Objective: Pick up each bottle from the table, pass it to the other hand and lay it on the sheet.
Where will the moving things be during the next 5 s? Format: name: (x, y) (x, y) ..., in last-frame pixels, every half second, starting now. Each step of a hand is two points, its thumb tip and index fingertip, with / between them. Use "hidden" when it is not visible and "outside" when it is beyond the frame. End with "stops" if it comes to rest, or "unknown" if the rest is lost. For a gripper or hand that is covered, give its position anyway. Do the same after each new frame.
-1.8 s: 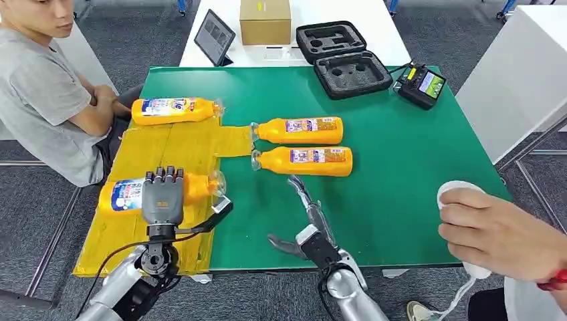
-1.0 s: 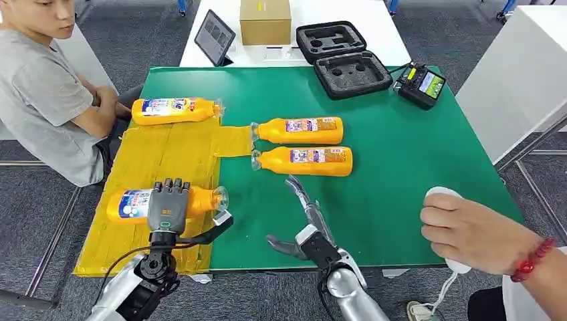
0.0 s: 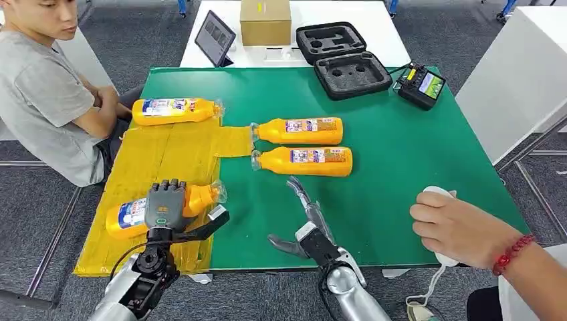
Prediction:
orange detergent bottle: (165, 208) (167, 209) (169, 210) (172, 210) (178, 209) (181, 208) (183, 207) (184, 205) (188, 203) (194, 200) (193, 201)
white handheld controller: (441, 225) (443, 223) (445, 222) (453, 220) (459, 222) (465, 222) (470, 221) (475, 220) (486, 215) (489, 210) hidden
left robot hand: (186, 218)/(183, 182) (190, 220)/(186, 183) (195, 222)/(189, 184) (199, 223)/(191, 183) (205, 224)/(196, 177) (209, 224)/(199, 173) (212, 222)/(199, 173) (215, 221)/(200, 172) (218, 218)/(205, 173) (225, 215)/(212, 175) (227, 215)/(211, 176)
right robot hand: (269, 237)/(288, 182) (271, 236)/(290, 183) (272, 236)/(292, 183) (274, 235)/(294, 183) (276, 234)/(297, 182) (278, 232)/(299, 181) (279, 231)/(301, 180) (281, 229)/(302, 178) (283, 229)/(305, 178) stops
human hand with red bracelet on the right: (454, 192)/(417, 198) (457, 193)/(420, 195) (461, 193)/(422, 193) (472, 192)/(428, 190) (479, 194)/(432, 192) (484, 193)/(436, 191) (488, 192)/(440, 190) (491, 191)/(443, 188) (502, 186)/(453, 184) (498, 178)/(457, 176) (566, 133)/(560, 145)

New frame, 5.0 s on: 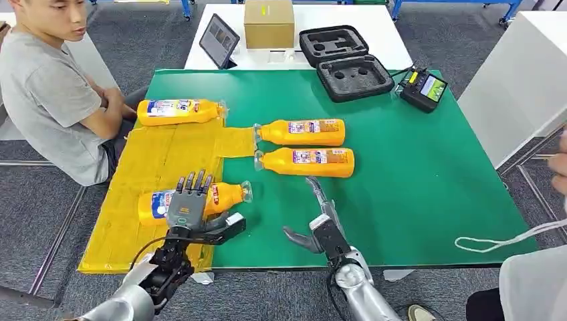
orange detergent bottle: (193, 201) (193, 201) (189, 192) (172, 143) (169, 133) stops
orange detergent bottle: (306, 161) (306, 161) (306, 161) (306, 161) (310, 171) (310, 214) (312, 219) (312, 219) (312, 219) (313, 217) (312, 211)
orange detergent bottle: (300, 132) (300, 132) (300, 132) (300, 132) (300, 132) (300, 132) (300, 139) (298, 154) (298, 164) stops
left robot hand: (227, 215)/(211, 176) (250, 212)/(234, 163) (268, 210)/(249, 153) (265, 206)/(233, 154) (271, 209)/(235, 157) (273, 216)/(241, 162) (272, 219)/(242, 166) (270, 218)/(239, 165) (270, 218)/(238, 165) (274, 220)/(243, 167) (276, 221)/(248, 166)
right robot hand: (284, 229)/(307, 179) (286, 231)/(309, 182) (290, 230)/(316, 180) (305, 216)/(341, 165) (327, 209)/(349, 164) (308, 216)/(334, 171) (294, 234)/(303, 184) (305, 239)/(307, 191) (316, 241)/(314, 194) (329, 238)/(329, 190) (333, 231)/(334, 184)
human hand, bare wrist on the left: (108, 90)/(122, 96) (140, 127)/(156, 135) (166, 150)/(183, 161) (174, 121)/(184, 138) (253, 155)/(254, 172) (271, 182)/(274, 192) (257, 122)/(261, 132) (215, 50)/(224, 55) outside (88, 7)/(80, 13) (97, 14)/(89, 26)

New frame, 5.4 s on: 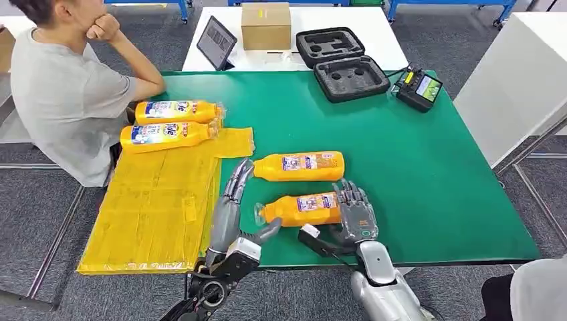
orange detergent bottle: (310, 209) (311, 205) (311, 202) (312, 202) (307, 200) (307, 202) (306, 203) (304, 203) (299, 199) (288, 196) (273, 195)
left robot hand: (280, 220)/(253, 165) (283, 219)/(258, 166) (285, 217)/(259, 165) (292, 220)/(268, 164) (294, 220)/(270, 165) (277, 212)/(246, 165) (261, 203)/(222, 165) (252, 200)/(208, 168) (275, 215)/(237, 182) (290, 222)/(254, 191) (291, 217)/(252, 190)
right robot hand: (331, 227)/(334, 184) (333, 223)/(336, 187) (333, 223)/(338, 182) (333, 223)/(340, 182) (337, 222)/(339, 186) (335, 225)/(338, 190) (333, 229)/(337, 194) (331, 232)/(335, 197) (328, 230)/(329, 193) (320, 228)/(321, 189) (307, 227)/(309, 186)
human hand, bare wrist on the left: (96, 22)/(88, 34) (92, 35)/(79, 48) (92, 35)/(79, 48) (91, 32)/(78, 44) (91, 35)/(78, 48) (88, 34)/(75, 45) (86, 32)/(72, 43) (83, 30)/(69, 41) stops

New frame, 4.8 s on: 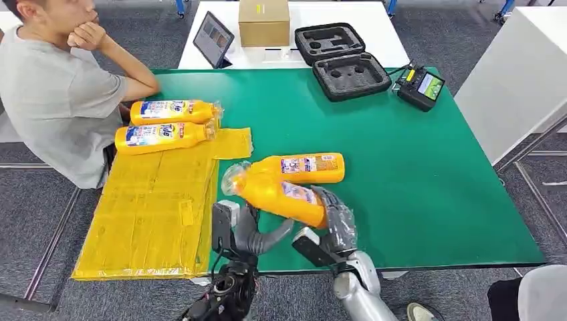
orange detergent bottle: (277, 196) (268, 192) (258, 189) (249, 185) (241, 180) (242, 168) (234, 187) (186, 184) (169, 180) (174, 184) (175, 188)
white handheld controller: hidden hidden hidden hidden hidden hidden (563, 232) (542, 250) (513, 251) (487, 243) (481, 243)
left robot hand: (291, 221)/(252, 192) (291, 211)/(252, 188) (291, 202)/(252, 184) (285, 196)/(246, 178) (277, 189)/(237, 172) (267, 184)/(225, 162) (231, 205)/(228, 168) (184, 200)/(186, 162) (170, 196)/(173, 159) (175, 200)/(180, 163) (176, 204)/(180, 168)
right robot hand: (312, 228)/(313, 187) (301, 225)/(304, 184) (290, 223)/(296, 181) (282, 222)/(289, 181) (269, 227)/(282, 181) (261, 243)/(271, 194) (263, 248)/(277, 210) (256, 254)/(271, 211) (249, 258)/(263, 208) (245, 259)/(259, 206) (242, 256)/(259, 202)
human hand with red bracelet on the right: outside outside outside outside outside outside outside (551, 211)/(500, 216) (530, 208)/(483, 211) (501, 206)/(459, 206) (495, 206)/(455, 207)
human hand, bare wrist on the left: (82, 27)/(69, 40) (82, 27)/(69, 40) (82, 27)/(69, 40) (82, 27)/(69, 40) (82, 27)/(69, 40) (82, 27)/(69, 40) (79, 26)/(65, 38) (130, 22)/(131, 27) (168, 37)/(176, 38) (139, 51)/(141, 47) (113, 57)/(109, 53)

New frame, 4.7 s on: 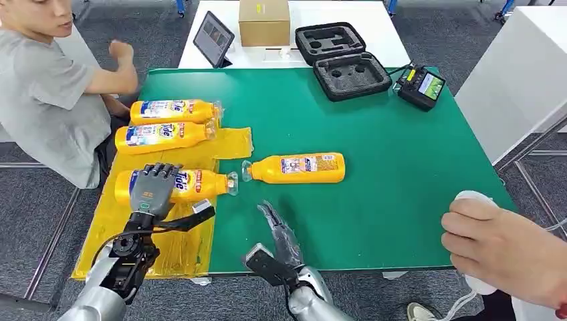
orange detergent bottle: (175, 186) (175, 189) (175, 192) (177, 191) (182, 188) (185, 190) (187, 192) (187, 192) (187, 192) (187, 192) (183, 189)
orange detergent bottle: (295, 168) (295, 168) (295, 168) (295, 168) (295, 168) (295, 168) (295, 168) (295, 168) (298, 168) (308, 174) (300, 218)
white handheld controller: (478, 242) (484, 244) (484, 243) (484, 238) (491, 230) (509, 227) (541, 226) hidden hidden hidden hidden
left robot hand: (175, 202)/(182, 166) (177, 205)/(180, 170) (178, 208)/(180, 173) (180, 208)/(181, 170) (187, 205)/(185, 159) (193, 208)/(192, 165) (197, 210)/(197, 168) (207, 212)/(207, 169) (216, 208)/(204, 160) (218, 200)/(181, 149) (222, 216)/(176, 170)
right robot hand: (244, 259)/(259, 206) (241, 254)/(259, 199) (243, 241)/(269, 187) (250, 234)/(281, 181) (256, 233)/(288, 181) (261, 229)/(294, 179) (264, 227)/(298, 178) (265, 228)/(299, 180) (267, 229)/(301, 180) (281, 223)/(320, 172) (309, 226)/(347, 181)
human hand with red bracelet on the right: (492, 205)/(451, 206) (498, 206)/(458, 208) (499, 205)/(458, 206) (498, 200)/(457, 200) (503, 192)/(462, 191) (517, 185)/(478, 186) (548, 178)/(515, 181) outside outside outside outside
human hand, bare wrist on the left: (115, 52)/(112, 46) (112, 61)/(107, 58) (109, 63)/(103, 62) (108, 63)/(102, 61) (109, 63)/(103, 62) (109, 63)/(103, 62) (110, 63)/(104, 62) (116, 38)/(111, 33) (193, 79)/(186, 82) (294, 160)/(288, 180) (254, 180)/(259, 200)

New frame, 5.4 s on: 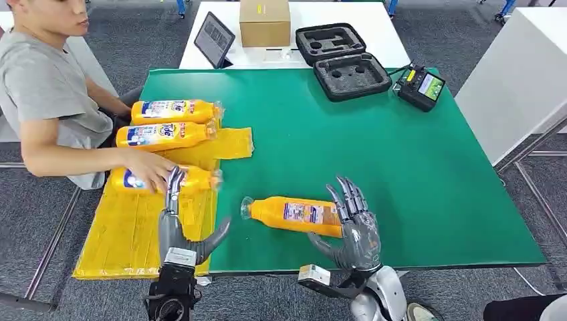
orange detergent bottle: (166, 179) (161, 174) (157, 169) stops
orange detergent bottle: (298, 215) (299, 214) (299, 213) (299, 212) (299, 212) (298, 209) (296, 204) (296, 202) (294, 202) stops
white handheld controller: hidden hidden hidden hidden hidden hidden (565, 128) (563, 130) (562, 134) (561, 138) (562, 146)
left robot hand: (229, 218)/(183, 171) (243, 219)/(200, 168) (256, 218)/(214, 164) (262, 215)/(222, 159) (265, 214)/(228, 159) (270, 215)/(234, 158) (275, 214)/(240, 156) (277, 213)/(243, 155) stops
right robot hand: (310, 234)/(328, 185) (319, 235)/(336, 188) (326, 236)/(341, 190) (321, 239)/(327, 191) (309, 242)/(311, 195) (310, 236)/(316, 189) (315, 226)/(325, 180) (314, 222)/(323, 178) (313, 222)/(318, 177) (311, 221)/(314, 177) (309, 220)/(311, 176)
human hand with red bracelet on the right: outside outside outside outside outside outside outside (565, 111)/(558, 119) (564, 115)/(555, 125) (564, 119)/(552, 131) (563, 127)/(550, 140)
human hand, bare wrist on the left: (183, 169)/(174, 189) (119, 80)/(110, 92) (71, 10)/(63, 17) (87, 17)/(79, 28) (86, 21)/(77, 32) (85, 22)/(76, 34) stops

